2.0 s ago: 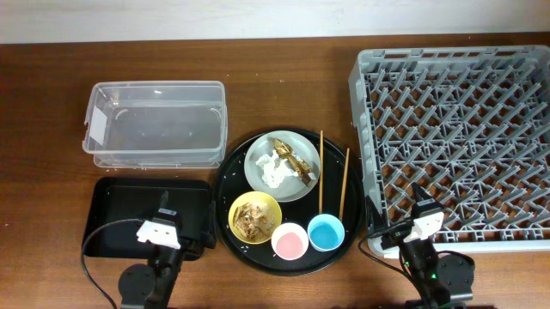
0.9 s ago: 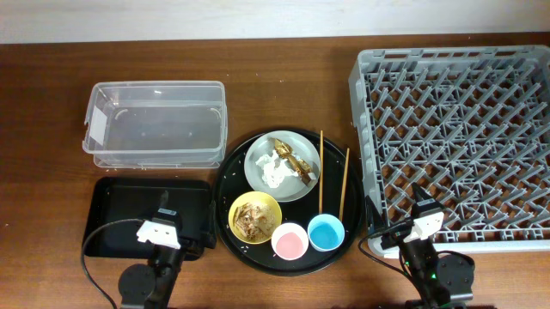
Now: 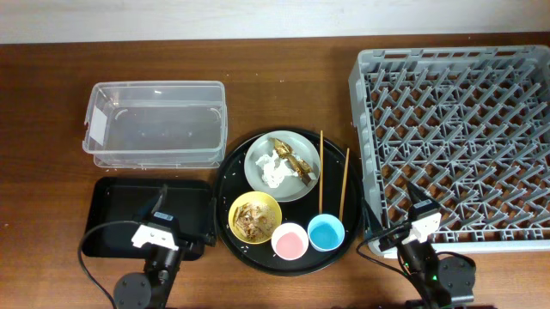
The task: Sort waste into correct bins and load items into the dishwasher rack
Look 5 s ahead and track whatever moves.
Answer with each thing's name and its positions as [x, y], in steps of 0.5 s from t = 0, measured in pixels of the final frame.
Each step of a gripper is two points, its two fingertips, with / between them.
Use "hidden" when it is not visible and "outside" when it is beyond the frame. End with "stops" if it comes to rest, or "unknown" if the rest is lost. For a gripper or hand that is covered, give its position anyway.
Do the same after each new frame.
pink cup: [290, 241] [290, 241] [290, 241] [288, 241] [284, 164] [298, 126] [325, 125] [361, 137] [415, 188] [402, 195] [402, 195]
blue cup: [326, 233] [326, 233] [326, 233] [326, 233] [326, 233] [326, 233] [326, 233] [326, 233] [326, 233] [326, 233] [318, 211]
robot's left gripper: [163, 187]/[209, 198] [155, 165]/[205, 169] [261, 211]/[294, 221] [272, 230]/[276, 231] [250, 127]/[250, 127] [285, 138]/[285, 138] [289, 129]/[289, 129] [249, 145]/[270, 144] [233, 148]/[257, 147] [290, 182]/[316, 194] [305, 217]/[305, 217]
robot's right gripper: [365, 199]/[406, 184] [387, 177]/[435, 164] [396, 155]/[443, 161] [395, 156]/[443, 162] [364, 172]/[403, 158] [311, 174]/[318, 135] [311, 169]/[318, 138] [385, 150]/[402, 149] [394, 190]/[423, 199] [408, 143]/[450, 157] [416, 146]/[460, 162]

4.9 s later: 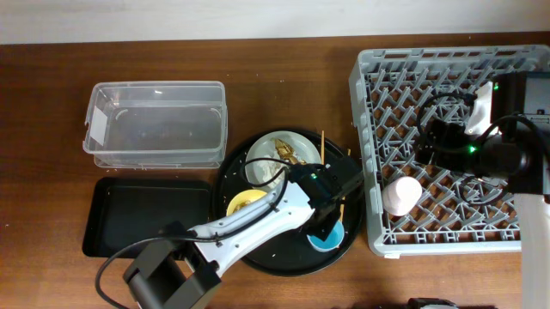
blue cup: [326, 233] [290, 124] [321, 137] [387, 142] [437, 173] [450, 194] stops
yellow bowl: [253, 215] [253, 215] [253, 215] [253, 215] [253, 215] [253, 215] [253, 215] [252, 216] [228, 206] [199, 198] [179, 194]
food scraps: [252, 219] [252, 219] [252, 219] [252, 219] [252, 219] [252, 219] hidden hidden hidden [193, 206] [171, 221]
robot's left gripper: [313, 221]/[313, 221] [268, 123]/[268, 123] [291, 135]/[291, 135] [290, 137]/[301, 139] [248, 142]/[273, 136] [254, 150]/[284, 149] [268, 216]/[290, 221] [279, 219]/[279, 219] [275, 227]/[275, 227] [191, 176]/[191, 176] [168, 186]/[168, 186]
robot's right gripper: [416, 145]/[460, 161] [356, 159]/[378, 152] [325, 179]/[321, 150] [327, 157]/[331, 144] [459, 178]/[477, 195] [462, 135]/[494, 161] [436, 142]/[474, 158] stops

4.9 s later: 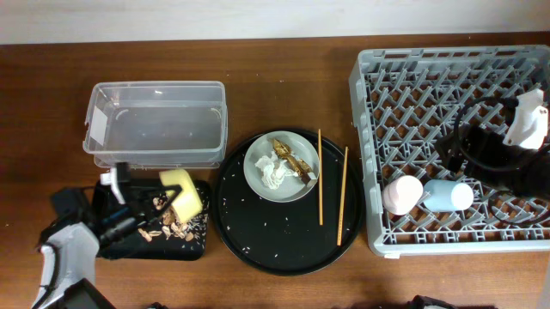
yellow bowl: [181, 195] [172, 189] [174, 197] [219, 162] [291, 149] [357, 158] [327, 186] [297, 215] [284, 227] stops
crumpled white tissue: [274, 170] [274, 170] [274, 170] [274, 170] [274, 170] [274, 170] [275, 171] [276, 171] [246, 160] [196, 140] [177, 134]
robot's left gripper: [183, 190]/[183, 190] [167, 184]/[167, 184] [170, 190]/[170, 190] [187, 191]/[187, 191] [347, 115]/[347, 115] [357, 157]/[357, 157] [308, 232]/[308, 232] [280, 158]/[309, 164] [272, 167]/[276, 168] [173, 100]/[191, 96] [263, 146]/[289, 142]

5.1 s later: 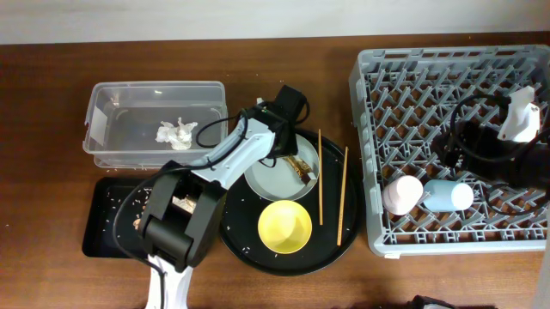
gold wrapper: [293, 160] [296, 157] [293, 156] [222, 113] hidden hidden [158, 113] stops
robot's left gripper: [266, 146]/[288, 142] [268, 155]/[277, 154] [270, 144]/[280, 140] [223, 96]/[223, 96] [137, 80]/[195, 76] [109, 122]/[177, 124] [137, 126]/[198, 142] [160, 183]/[211, 196] [172, 193]/[218, 205] stops
robot's right gripper: [433, 144]/[472, 162] [433, 146]/[471, 164] [432, 146]/[471, 164] [426, 148]/[465, 164] [424, 148]/[467, 166] [424, 148]/[467, 166] [424, 148]/[466, 166] [424, 148]/[467, 166] [424, 148]/[467, 166] [426, 128]/[466, 149] [300, 225]/[328, 223]

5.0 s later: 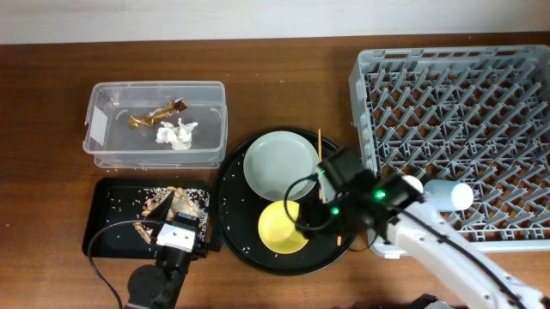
yellow bowl: [284, 227] [292, 230] [386, 157] [445, 114] [447, 115] hidden [457, 118] [471, 142] [474, 140] [470, 132] [459, 104]
robot's right gripper: [300, 225]/[328, 223] [314, 236]/[314, 236] [481, 138]/[481, 138] [462, 112]/[462, 112] [439, 126]/[451, 123] [425, 128]/[425, 128] [467, 118]/[467, 118] [438, 115]/[452, 118] [487, 143]/[502, 161] [493, 160]/[493, 161] [481, 114]/[481, 114]

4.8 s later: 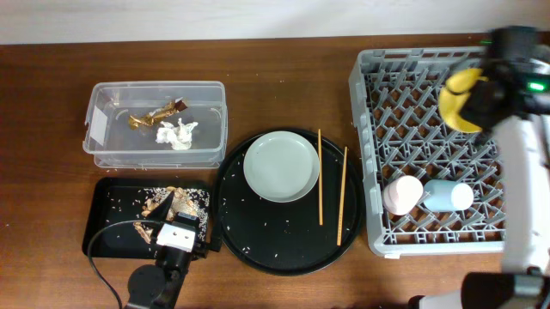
yellow bowl: [465, 100] [448, 110] [429, 115] [411, 127] [403, 143] stops
grey plate: [281, 167] [281, 167] [281, 167] [281, 167] [281, 167] [277, 171] [324, 151] hidden hidden hidden [461, 122]
wooden chopstick: [321, 177] [321, 177] [321, 177] [321, 177] [321, 177] [319, 177] [311, 177] [303, 176] [311, 165] [322, 147] [332, 130]
robot's right gripper: [497, 117]/[498, 118] [467, 121]/[467, 121] [438, 133]/[444, 132] [365, 119]/[387, 119] [314, 195]/[327, 194] [296, 195]/[308, 197] [320, 170]/[320, 170] [529, 104]/[529, 104] [447, 103]/[474, 94] [303, 172]/[327, 169] [310, 190]/[310, 190]

